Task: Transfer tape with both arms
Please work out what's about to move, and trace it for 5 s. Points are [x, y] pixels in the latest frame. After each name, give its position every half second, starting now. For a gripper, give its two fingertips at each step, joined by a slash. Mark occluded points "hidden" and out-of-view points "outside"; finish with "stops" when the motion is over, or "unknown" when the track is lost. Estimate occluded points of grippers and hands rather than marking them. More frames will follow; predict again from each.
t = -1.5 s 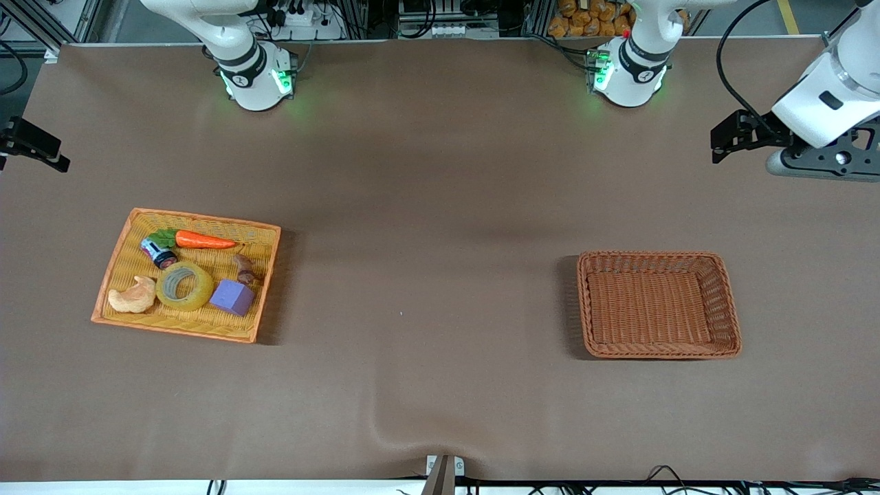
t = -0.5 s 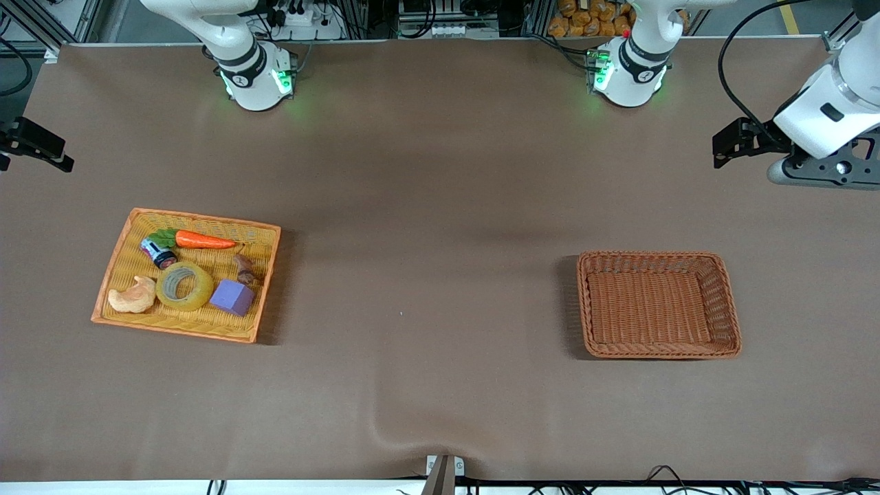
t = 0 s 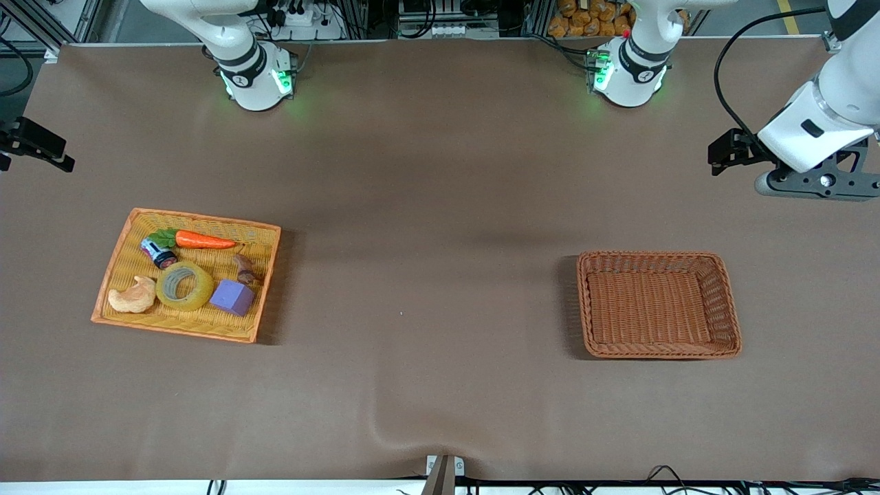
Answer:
yellow tape roll: [184, 286] [184, 286] [184, 286] [184, 286] [184, 286] [184, 286] [184, 286] [174, 285] [218, 279] [350, 270] [433, 267]
robot's left gripper: [716, 171]/[776, 175] [721, 176]/[782, 178] [697, 230]/[751, 233] [650, 261]/[697, 260] [596, 275]/[639, 269] [573, 280]/[614, 270] [564, 289]/[603, 273] [554, 292]/[592, 275] stops
robot's right gripper: [11, 165]/[70, 167] [35, 182]/[91, 182] [124, 229]/[171, 219] [174, 252]/[211, 233] [178, 267]/[212, 246] [174, 282]/[207, 262] [192, 282]/[203, 275] [172, 271]/[180, 266] [231, 263]/[240, 257] [375, 249]/[385, 246] [461, 261]/[470, 259]

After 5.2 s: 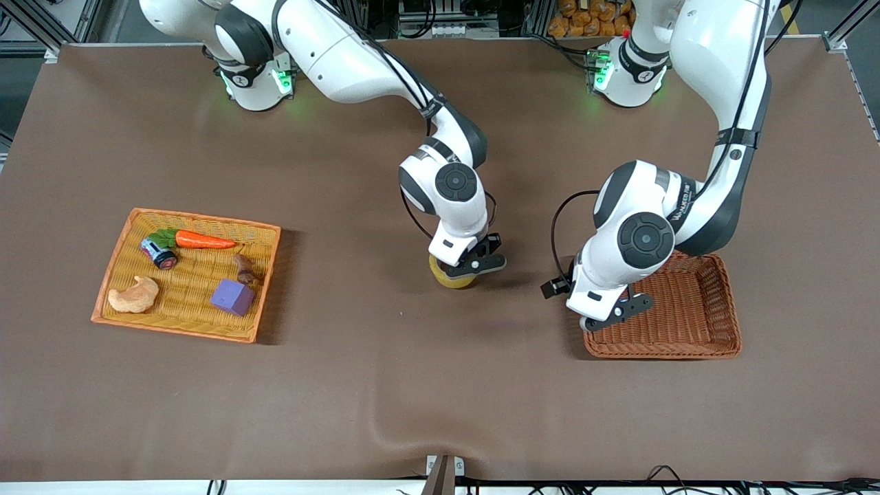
yellow tape roll: [455, 267] [455, 267] [455, 267] [455, 267] [455, 267] [455, 268] [455, 272] [477, 277] [557, 299] [625, 303] [662, 296]
robot's left gripper: [553, 292]/[592, 276] [550, 291]/[588, 275] [510, 275]/[547, 259] [468, 279]/[500, 259] [459, 272]/[490, 253] [456, 269]/[483, 252] [466, 267]/[474, 263] [490, 269]/[497, 264] [570, 292]/[578, 285] [656, 294]/[665, 288] [678, 291]/[687, 286]
robot's right gripper: [469, 260]/[478, 259] [447, 263]/[474, 258] [293, 266]/[340, 266] [153, 231]/[204, 236] [64, 185]/[119, 188] [40, 181]/[97, 183] [42, 179]/[99, 182] [43, 180]/[100, 183] [43, 180]/[99, 183] stops

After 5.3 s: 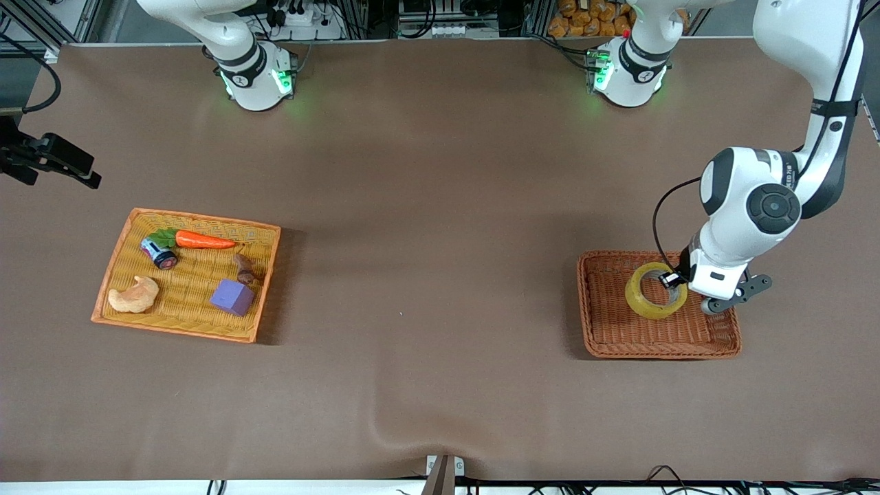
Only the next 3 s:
robot's left gripper: [672, 286]/[680, 282] [680, 284]/[688, 280] [673, 294]/[696, 283] [664, 293]/[703, 278] [680, 229]/[729, 221] [692, 195]/[748, 196] [711, 171]/[771, 174]

